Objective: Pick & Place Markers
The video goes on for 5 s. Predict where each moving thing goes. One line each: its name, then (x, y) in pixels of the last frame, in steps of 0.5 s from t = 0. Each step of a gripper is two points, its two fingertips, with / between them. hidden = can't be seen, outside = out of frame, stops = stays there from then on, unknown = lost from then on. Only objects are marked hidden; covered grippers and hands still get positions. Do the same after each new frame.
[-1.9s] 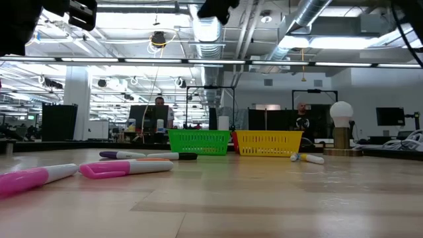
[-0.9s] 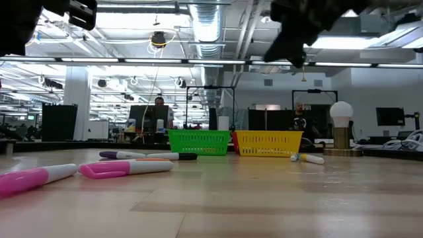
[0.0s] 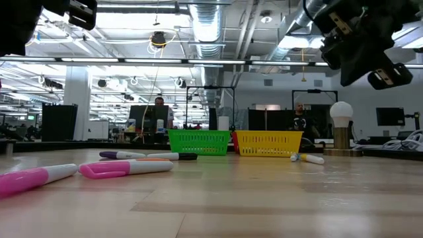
yellow-capped marker: (311, 159) (311, 159) (311, 159) (311, 159) (311, 159) (311, 159) (311, 159) (320, 159) (320, 158) (320, 158) (323, 151)
robot's right gripper: (343, 84)/(343, 84) (323, 95)/(323, 95) (309, 113)/(309, 113) (313, 133)/(313, 133) (316, 138)/(319, 138) (305, 143)/(322, 146) (302, 146)/(321, 148) (307, 156)/(323, 157) (311, 161)/(325, 162) (316, 164)/(325, 163) (324, 161)/(327, 160)

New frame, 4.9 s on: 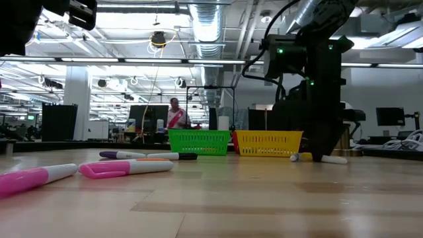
yellow-capped marker: (323, 159) (327, 122) (277, 30) (264, 5) (259, 2) (238, 3) (216, 5) (194, 6) (186, 6) (182, 6) (180, 5)
robot's left gripper: outside outside outside outside (136, 62)/(130, 48) (143, 60)/(139, 46) (173, 3)/outside (183, 10)/outside (183, 10)/outside (183, 11)/outside (183, 14)/outside
robot's right gripper: (319, 162)/(323, 162) (322, 128)/(326, 129) (270, 33)/(272, 38) (257, 4)/(258, 9) (254, 3)/(255, 8) (254, 2)/(254, 7) outside/(221, 5) (193, 2)/(192, 7) outside/(187, 3) (184, 3)/(184, 8) outside/(184, 4)

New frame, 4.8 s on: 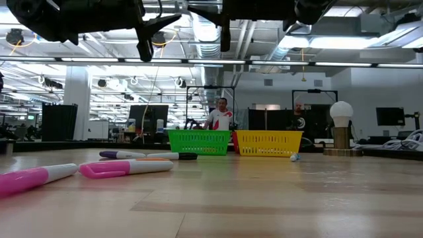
yellow-capped marker: (180, 5) (180, 5) (181, 6) (181, 6) (181, 7) (182, 16) (181, 38) (189, 69) (201, 104) (197, 117) (194, 122)
robot's left gripper: (183, 14)/outside (185, 8)/outside (199, 15)/outside (199, 11)/outside (199, 7)/(198, 2) (199, 16)/(199, 12) (191, 44)/(191, 41) (198, 79)/(199, 77) (202, 117)/(203, 116) (193, 128)/(194, 127) (191, 135)/(191, 134)
robot's right gripper: (184, 0)/(184, 5) (183, 0)/(184, 5) (183, 2)/(183, 7) (183, 3)/(183, 8) (183, 0)/(183, 6) (189, 9)/(189, 19) (206, 43)/(207, 51) (243, 44)/(244, 48) (251, 36)/(252, 40) (256, 42)/(257, 46) (286, 25)/(287, 29)

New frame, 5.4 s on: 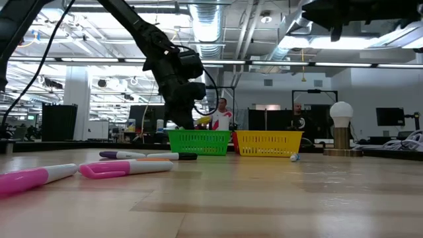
yellow-capped marker: (196, 124) (200, 149) stops
purple-capped marker: (122, 155) (122, 155) (122, 155) (122, 155) (122, 155) (121, 155) (121, 155) (121, 155) (122, 136) (138, 87) (193, 45)
robot's left gripper: (192, 135)/(193, 134) (193, 135)/(194, 133) (184, 83)/(188, 74) (147, 90)/(143, 83) (135, 149)/(128, 150) (139, 146)/(133, 149) (136, 140)/(128, 141) (128, 164)/(118, 167) (126, 160)/(124, 161) (146, 85)/(144, 82) (197, 42)/(197, 37)
robot's right gripper: (301, 9)/(301, 15) (301, 10)/(301, 15) (301, 12)/(301, 17) (301, 12)/(301, 18) (301, 14)/(301, 20) (301, 22)/(301, 27) stops

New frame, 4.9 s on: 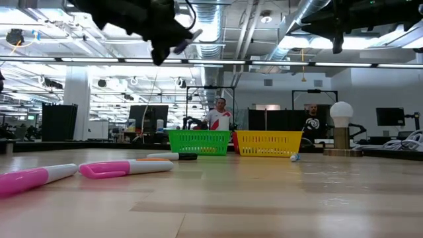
purple-capped marker: (188, 42) (214, 59) (209, 101) (199, 125) (196, 137) (196, 142) (196, 147) stops
robot's left gripper: (192, 41)/(192, 37) (218, 58)/(218, 56) (210, 103)/(210, 103) (204, 122)/(204, 122) (200, 138)/(200, 138) (200, 136)/(200, 136) (203, 82)/(204, 79) (192, 61)/(192, 55) (166, 78)/(167, 70) (153, 102)/(154, 93) (178, 133)/(184, 130)
robot's right gripper: (301, 22)/(301, 28) (301, 23)/(301, 28) (301, 27)/(301, 32) (294, 32)/(294, 36) (291, 31)/(291, 35) (293, 27)/(293, 32) (293, 27)/(294, 32) (303, 21)/(302, 26) (322, 21)/(320, 27) (327, 28)/(326, 34) (327, 32)/(327, 37)

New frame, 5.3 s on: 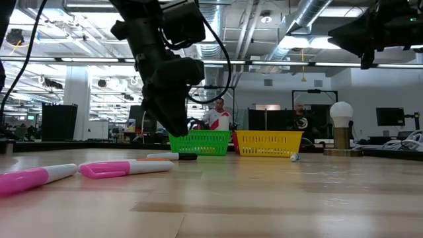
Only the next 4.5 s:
black-capped marker: (172, 157) (172, 157) (172, 157) (172, 157) (173, 157) (174, 151) (184, 99) (192, 81) (199, 84) (202, 111)
robot's left gripper: (179, 137)/(184, 135) (179, 137)/(184, 135) (179, 138)/(184, 136) (176, 160)/(181, 159) (178, 164)/(181, 165) (179, 159)/(181, 159) (194, 100)/(196, 98) (200, 72)/(202, 70) (207, 78)/(208, 78) (207, 115)/(208, 115)

